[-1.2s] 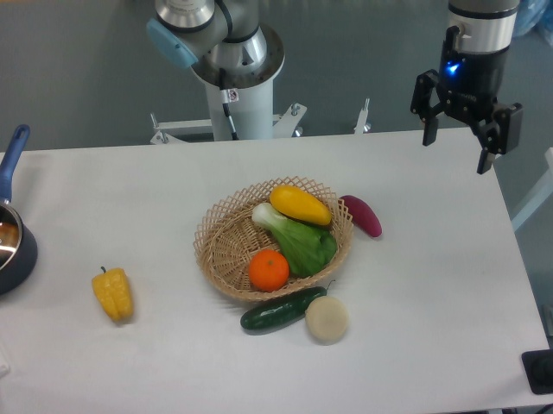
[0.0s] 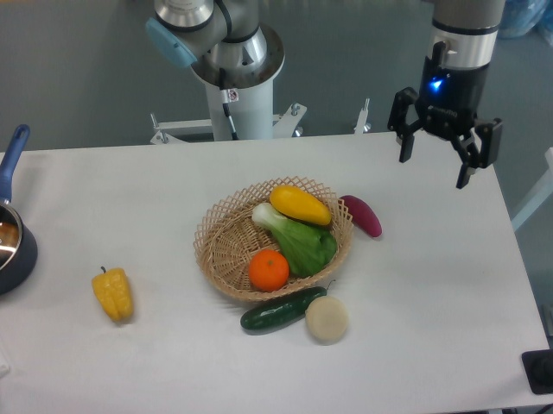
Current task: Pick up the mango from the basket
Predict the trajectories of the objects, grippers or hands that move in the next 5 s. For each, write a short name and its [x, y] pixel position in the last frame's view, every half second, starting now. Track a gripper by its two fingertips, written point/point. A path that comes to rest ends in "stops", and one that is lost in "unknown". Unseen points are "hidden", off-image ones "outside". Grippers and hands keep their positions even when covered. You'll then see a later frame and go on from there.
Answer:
gripper: [461, 182]/[408, 159] [413, 206]/[363, 180] [372, 219]/[329, 193] [346, 216]/[324, 177] [315, 214]/[309, 171] [304, 223]/[299, 182] [301, 223]/[296, 183] [299, 220]/[294, 182] [298, 212]/[295, 196] [302, 212]/[298, 196] [300, 205]/[295, 190]

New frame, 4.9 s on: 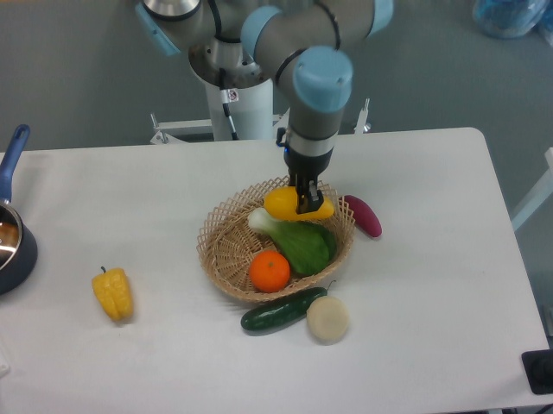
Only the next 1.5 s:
yellow mango: [298, 204] [303, 218] [348, 244] [365, 241]
gripper: [299, 207]/[294, 192] [312, 217]/[299, 204] [366, 243]/[347, 231] [384, 237]/[364, 226]

